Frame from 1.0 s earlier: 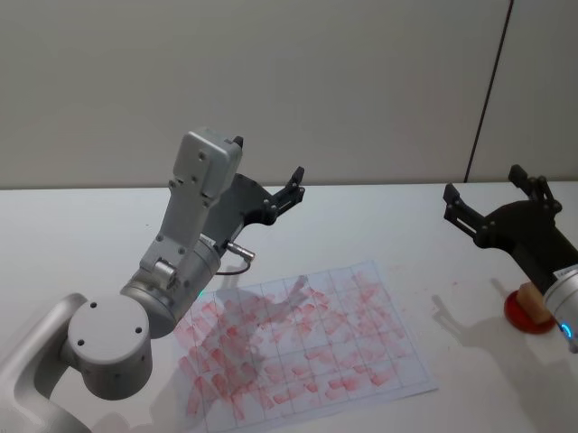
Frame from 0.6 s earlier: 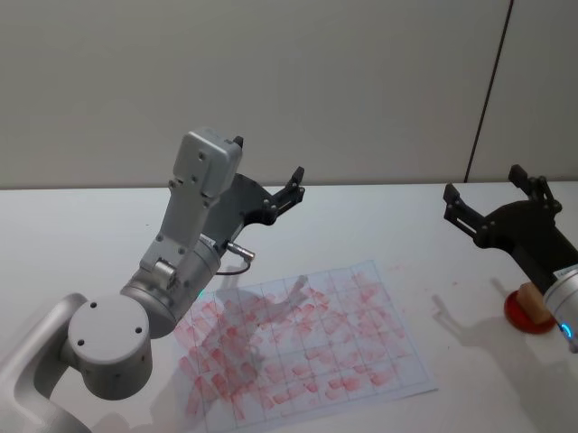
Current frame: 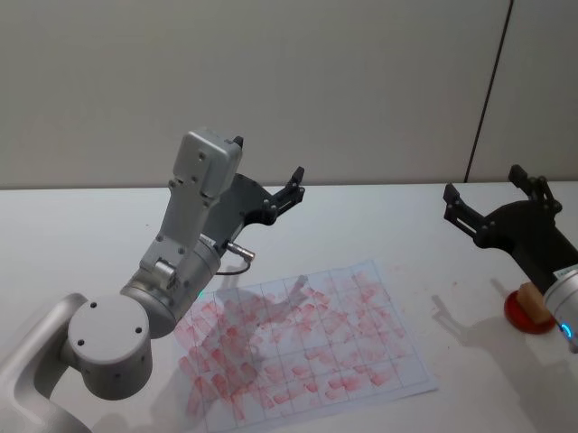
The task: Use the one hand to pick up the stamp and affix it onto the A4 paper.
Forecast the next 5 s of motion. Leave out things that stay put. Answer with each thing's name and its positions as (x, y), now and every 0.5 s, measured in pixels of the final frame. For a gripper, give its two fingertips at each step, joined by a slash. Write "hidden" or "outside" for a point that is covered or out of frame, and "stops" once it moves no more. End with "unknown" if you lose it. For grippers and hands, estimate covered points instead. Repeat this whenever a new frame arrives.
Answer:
wooden stamp: (534, 303) (534, 303) (534, 303) (534, 303) (532, 303) (530, 303) (529, 302) (522, 287) (486, 263) (423, 261) (377, 263)
robot's right gripper: (448, 193)/(509, 175) (450, 196)/(511, 178) (466, 217)/(525, 203) (486, 248)/(544, 237) (503, 276)/(559, 265) (512, 294)/(542, 286) (513, 302)/(525, 299) (513, 289)/(526, 285) (478, 255)/(491, 250) (404, 259)/(414, 253) (361, 259)/(371, 252)

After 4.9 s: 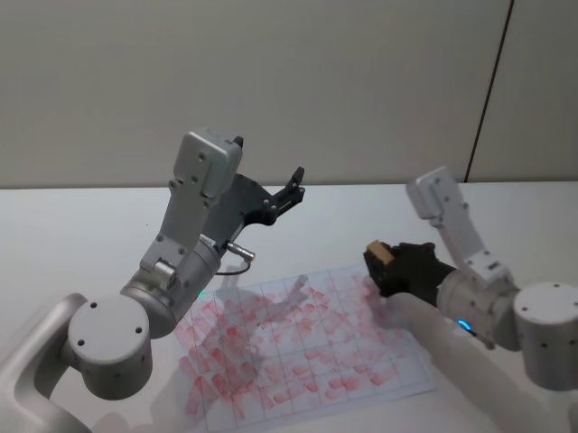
wooden stamp: (383, 262) (352, 268) (339, 279) (337, 282) (344, 267) (362, 233) (404, 204) (459, 227) (507, 261) (524, 287) (523, 295)
robot's right gripper: (368, 259)/(378, 252) (338, 266)/(347, 259) (326, 279)/(335, 272) (326, 285)/(334, 277) (330, 282)/(338, 275) (340, 227)/(350, 221) (385, 183)/(397, 179) (442, 219)/(454, 215) (489, 255)/(501, 251) (508, 284)/(521, 281) (501, 296)/(530, 287)

